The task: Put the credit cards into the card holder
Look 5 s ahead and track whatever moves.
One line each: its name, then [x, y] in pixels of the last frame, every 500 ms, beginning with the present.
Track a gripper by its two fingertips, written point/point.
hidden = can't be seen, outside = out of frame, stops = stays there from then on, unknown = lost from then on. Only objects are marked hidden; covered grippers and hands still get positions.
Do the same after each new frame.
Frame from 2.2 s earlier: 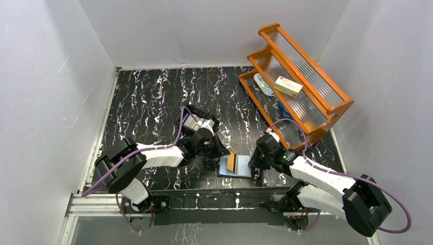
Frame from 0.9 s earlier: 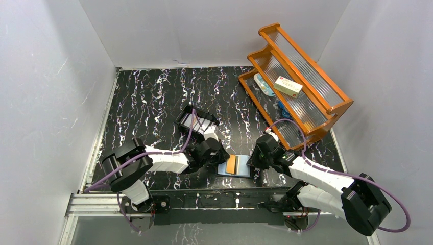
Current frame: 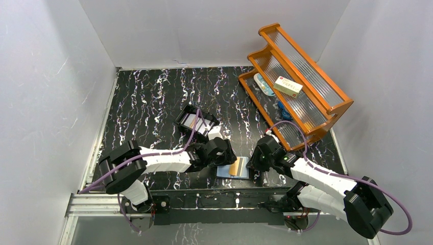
robot's left gripper: [229, 159]/[236, 158] [231, 166]/[239, 165] [234, 168]/[242, 167] [236, 166]/[244, 165] [235, 166]/[243, 166] [237, 169]/[245, 168] [240, 169]/[248, 168] [231, 168]/[240, 168] [234, 169]/[244, 169] [234, 167]/[243, 168] [216, 131]/[226, 134]

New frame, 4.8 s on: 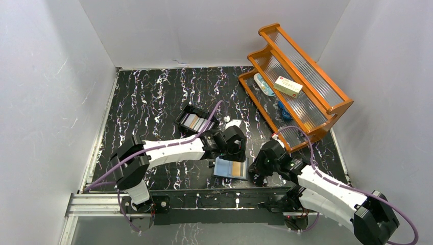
black box of cards: [197, 122] [200, 126] [200, 127] [200, 127] [201, 127] stops
robot's left gripper: [234, 156]/[244, 158] [192, 114]/[202, 118] [188, 115]/[195, 121] [191, 115]/[196, 119] [195, 118]/[197, 120] [195, 118]/[196, 119] [195, 119]/[195, 119] [191, 116]/[199, 123] [198, 120]/[200, 122] [201, 120]/[202, 121] [197, 115]/[197, 115]
robot's right gripper: [250, 167]/[254, 169] [251, 159]/[255, 161] [253, 158]/[258, 159] stops

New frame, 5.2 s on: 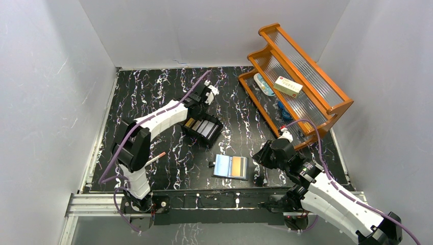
silver-white card: hidden hidden [225, 132] [226, 131] [225, 132] [229, 145] [234, 160] [237, 167] [235, 167] stops
robot's left gripper: [197, 115]/[197, 115] [203, 103]/[203, 103] [218, 119]/[218, 119] [222, 125]/[222, 125] [222, 125]/[222, 125] [219, 128]/[221, 127] [215, 152]/[219, 151] [215, 166]/[218, 166] [214, 171]/[216, 171] stops
robot's right gripper: [254, 156]/[258, 158] [241, 147]/[245, 148] [232, 132]/[234, 134] [230, 128]/[231, 131] [231, 130]/[233, 133] [231, 131]/[231, 131] [238, 156]/[238, 156] [239, 164]/[239, 164] stops

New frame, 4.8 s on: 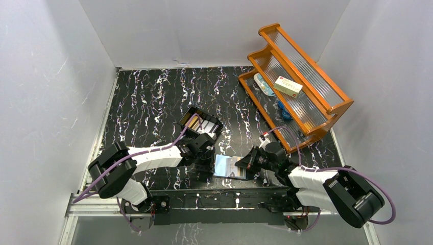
robot's left gripper: [214, 171]/[215, 171] [215, 172]/[216, 172] [216, 172]/[216, 172] [218, 173]/[219, 173] [218, 173]/[220, 173] [207, 168]/[216, 169] [209, 163]/[218, 166] [212, 164]/[216, 166] stops
robot's right gripper: [236, 163]/[236, 163] [236, 162]/[236, 162] [235, 162]/[235, 162] [228, 161]/[232, 163] [227, 161]/[232, 163] [232, 155]/[244, 158] [238, 159]/[251, 163] [239, 159]/[252, 163] [238, 159]/[251, 163] [236, 160]/[246, 165] [235, 157]/[243, 163]

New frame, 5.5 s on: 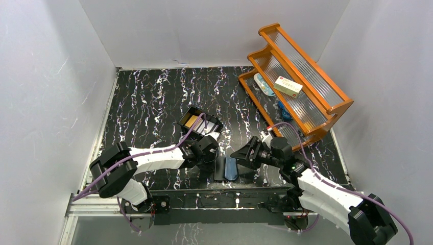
robot's left gripper: [214, 168]/[214, 168] [219, 167]/[219, 167] [220, 169]/[220, 169] [219, 171]/[219, 171] [220, 170]/[220, 170] [220, 170]/[220, 171] [222, 172]/[224, 173] [222, 173]/[225, 175] [222, 173]/[225, 175] [219, 171]/[224, 174] [217, 165]/[221, 167]
robot's right gripper: [231, 155]/[237, 161] [229, 157]/[235, 164] [232, 162]/[236, 164] [228, 162]/[231, 163] [227, 165]/[229, 166] [226, 169]/[228, 169] [226, 169]/[230, 170] [225, 169]/[230, 169] [226, 171]/[228, 172] [227, 171]/[227, 171] [227, 167]/[227, 167]

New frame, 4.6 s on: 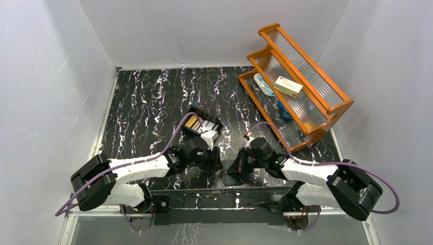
robot's left gripper: [217, 164]/[222, 167] [218, 165]/[223, 167] [219, 167]/[223, 168] [223, 168]/[225, 169] [220, 171]/[222, 172] [221, 173]/[224, 173] [223, 165]/[227, 166] [226, 165]/[229, 166] stops

